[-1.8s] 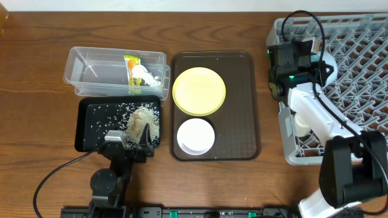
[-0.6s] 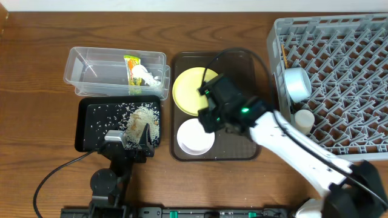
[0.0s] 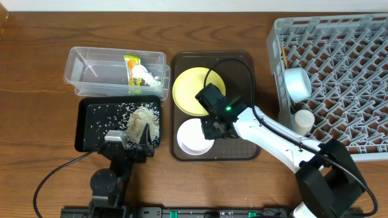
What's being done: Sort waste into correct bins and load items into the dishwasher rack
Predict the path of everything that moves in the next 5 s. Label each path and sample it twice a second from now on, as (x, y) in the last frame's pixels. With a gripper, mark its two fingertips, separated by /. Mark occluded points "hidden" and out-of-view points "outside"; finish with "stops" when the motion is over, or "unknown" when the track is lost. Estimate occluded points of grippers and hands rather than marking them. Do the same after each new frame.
pale pink bowl: (196, 136) (252, 100) (307, 63) (348, 61) (356, 76) (328, 81) (316, 84) (315, 84) (315, 84) hidden hidden
yellow plate: (199, 91) (199, 91) (199, 91) (199, 91) (199, 91) (199, 91) (200, 93) (202, 95) (230, 90) (330, 36) (359, 49)
robot's right gripper: (211, 131)/(216, 129) (217, 135)/(217, 135) (307, 75)/(307, 75) outside (352, 74)/(352, 74) (320, 74)/(333, 72) (225, 92)/(239, 91) (224, 105)/(227, 106) (261, 88)/(261, 88) (361, 55)/(361, 55) outside

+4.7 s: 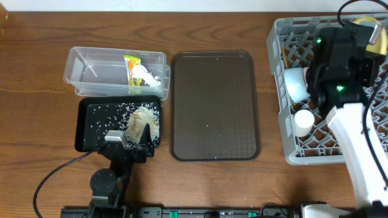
yellow plate: (365, 42) (356, 54) (346, 65) (347, 64) stops
robot's right gripper: (387, 59)/(387, 59) (385, 66)/(385, 66) (354, 57)/(363, 55) (287, 60)/(309, 50) (195, 107)/(223, 89) (218, 110)/(246, 91) (266, 121)/(301, 100) (259, 139)/(290, 121) (256, 137)/(286, 121) stops

